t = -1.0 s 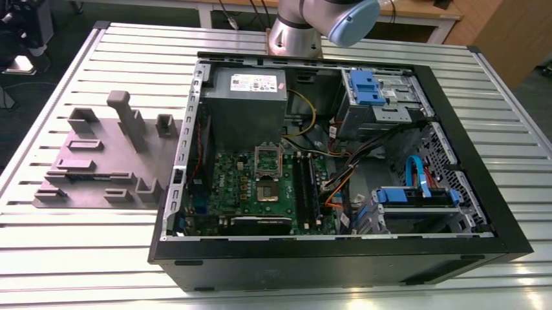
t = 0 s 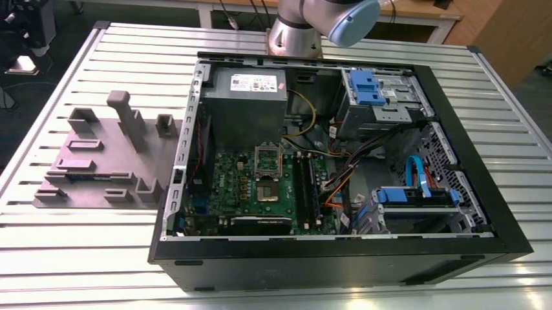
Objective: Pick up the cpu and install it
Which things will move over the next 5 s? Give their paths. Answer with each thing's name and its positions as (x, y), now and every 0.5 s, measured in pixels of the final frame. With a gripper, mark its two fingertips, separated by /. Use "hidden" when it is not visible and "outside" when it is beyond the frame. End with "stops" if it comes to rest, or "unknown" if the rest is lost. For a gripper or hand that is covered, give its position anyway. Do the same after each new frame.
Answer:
square silver CPU: (22, 65) (23, 65) (25, 65) (26, 65) (28, 65) (29, 65) (30, 65) (31, 65) (32, 65) (35, 65) (38, 65)
gripper: (46, 72)/(15, 69) (46, 72)/(16, 69) (47, 72)/(17, 69) (48, 72)/(18, 69) (50, 72)/(20, 69) (51, 72)/(21, 70) (52, 72)/(23, 70) (53, 72)/(24, 70) (54, 72)/(24, 70) (59, 72)/(30, 70) (60, 72)/(30, 70)

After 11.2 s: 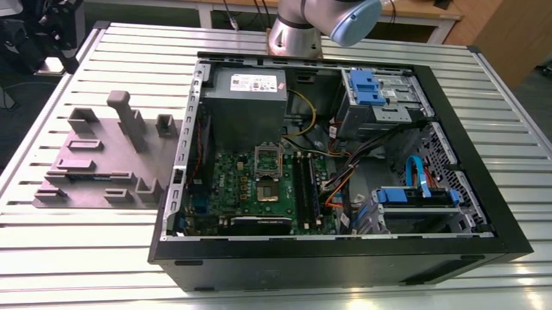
square silver CPU: (50, 66) (50, 66) (49, 63) (48, 62) (48, 61) (50, 61) (54, 61) (57, 62) (61, 62) (65, 62) (69, 62)
gripper: (73, 73)/(43, 70) (72, 72)/(43, 70) (71, 70)/(41, 67) (70, 68)/(40, 66) (70, 68)/(40, 65) (72, 68)/(42, 66) (75, 68)/(45, 66) (79, 68)/(49, 66) (82, 68)/(52, 66) (86, 69)/(56, 66) (91, 69)/(61, 66)

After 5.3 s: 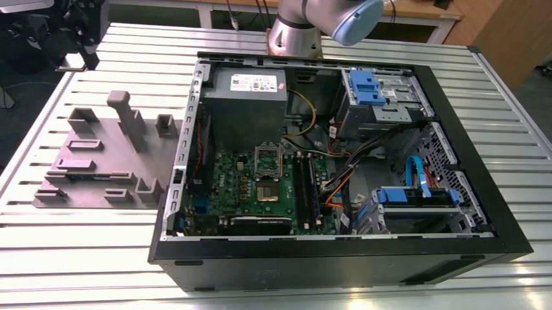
square silver CPU: (72, 62) (74, 62) (77, 62) (80, 62) (81, 62) (82, 62) (82, 62) stops
gripper: (93, 69)/(63, 66) (96, 69)/(66, 66) (98, 69)/(69, 66) (100, 69)/(71, 66) (102, 69)/(72, 67) (102, 69)/(73, 67) (104, 69)/(74, 67) stops

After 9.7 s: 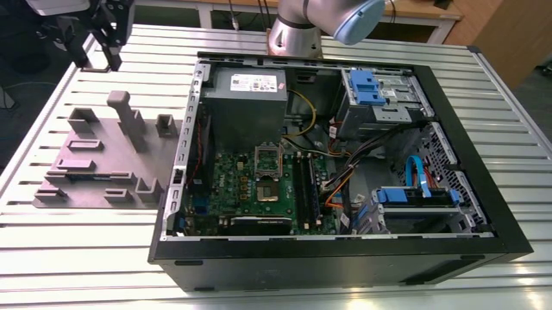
square silver CPU: (95, 63) (96, 63) (97, 63) (98, 63) (100, 63) (101, 63) (104, 63) (106, 63) (109, 64) (111, 64) (117, 64)
gripper: (116, 69)/(86, 67) (117, 70)/(87, 67) (118, 70)/(88, 67) (119, 70)/(89, 67) (120, 70)/(90, 67) (121, 70)/(92, 67) (123, 70)/(93, 67) (124, 70)/(95, 67) (128, 70)/(99, 67) (131, 70)/(102, 68) (137, 70)/(108, 68)

